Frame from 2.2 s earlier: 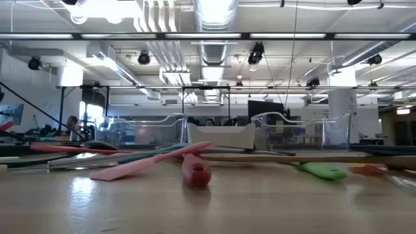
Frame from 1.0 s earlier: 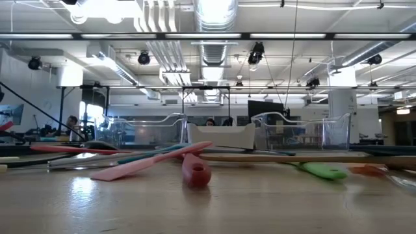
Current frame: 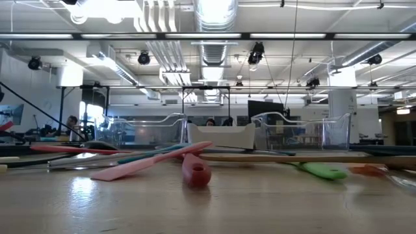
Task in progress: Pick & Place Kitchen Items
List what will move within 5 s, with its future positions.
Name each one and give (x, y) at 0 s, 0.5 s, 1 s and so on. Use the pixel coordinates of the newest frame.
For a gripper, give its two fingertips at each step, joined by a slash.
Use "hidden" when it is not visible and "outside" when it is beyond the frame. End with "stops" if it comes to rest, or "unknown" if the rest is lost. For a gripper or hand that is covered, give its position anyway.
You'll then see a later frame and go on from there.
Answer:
robot's right gripper: outside outside outside outside outside (333, 9)/(332, 12) (367, 39)/(366, 41) (391, 59)/(388, 63) outside/(407, 91) outside/(415, 127) outside

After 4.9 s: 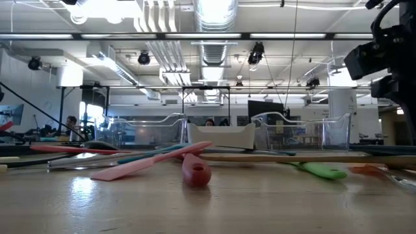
black knife: (402, 153) (395, 155) (396, 155) (370, 131) (344, 106) (317, 83) (307, 82) (312, 103) (310, 117) (304, 123) (304, 131)
robot's right gripper: outside outside/(415, 160) outside outside (391, 114)/(390, 114) (313, 84)/(313, 85) (305, 76)/(305, 76) (308, 112)/(308, 112) (301, 126)/(301, 125) (297, 127)/(297, 127) (298, 136)/(298, 136)

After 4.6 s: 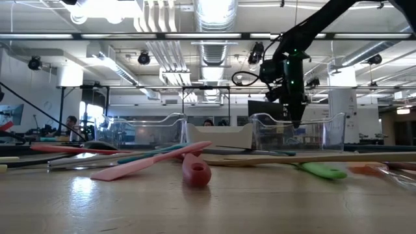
black knife: (303, 124) (304, 133) (305, 142) (306, 146) stops
robot's right gripper: (296, 128)/(296, 128) (299, 139)/(299, 139) (302, 149)/(302, 149) (298, 138)/(299, 138) (300, 110)/(301, 110) (292, 71)/(294, 73) (282, 42)/(282, 45) (291, 24)/(291, 30) (297, 65)/(298, 71) (327, 110)/(326, 116) (332, 137)/(328, 138)

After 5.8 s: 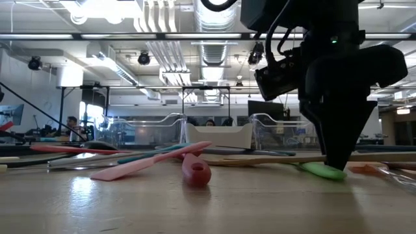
light wooden spoon: (315, 159) (296, 107) (276, 55) (254, 12) (225, 19) (221, 13) (212, 14) (195, 15) (168, 31) (158, 66) (147, 99)
robot's left gripper: outside outside outside outside outside outside outside outside (179, 18)/(181, 16) (169, 68)/(170, 68) (158, 103)/(159, 103)
robot's right gripper: (336, 168)/(333, 166) (344, 101)/(342, 103) (275, 36)/(278, 38) outside (215, 6)/(218, 9) outside outside/(212, 0) outside/(231, 3) (259, 33)/(266, 41) (263, 44)/(270, 50) (263, 46)/(270, 52)

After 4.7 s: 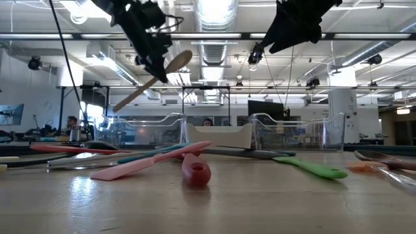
light wooden spoon: (154, 81) (147, 109) (149, 124) (150, 128) stops
robot's left gripper: (164, 84)/(165, 83) (156, 113)/(157, 114) (159, 130)/(160, 131) (159, 132)/(161, 132) (155, 120)/(160, 121) (149, 75)/(155, 71) (139, 62)/(138, 51) (113, 93)/(110, 88) (91, 128)/(81, 130) (98, 138)/(85, 139) (89, 155)/(76, 157)

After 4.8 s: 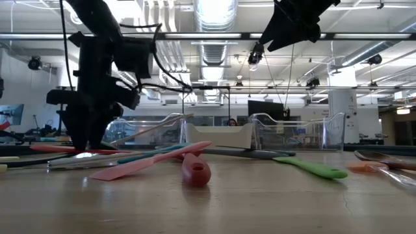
red plastic knife: (80, 150) (80, 150) (109, 128) (138, 106) (179, 79) (214, 56) (222, 88) (221, 109) (220, 119) stops
robot's left gripper: (92, 148)/(79, 149) (89, 157)/(79, 159) (91, 156)/(90, 157) (96, 126)/(95, 126) (172, 84)/(172, 84) (212, 64)/(212, 63) (221, 94)/(221, 93) (217, 117)/(218, 117) (215, 127)/(215, 127) (214, 129)/(215, 129) (216, 123)/(217, 123)
robot's right gripper: (261, 44)/(268, 50) (262, 46)/(269, 52) (262, 51)/(270, 57) (262, 51)/(269, 57) (269, 56)/(276, 61) (286, 59)/(294, 62) (287, 59)/(296, 61) (288, 61)/(296, 63) stops

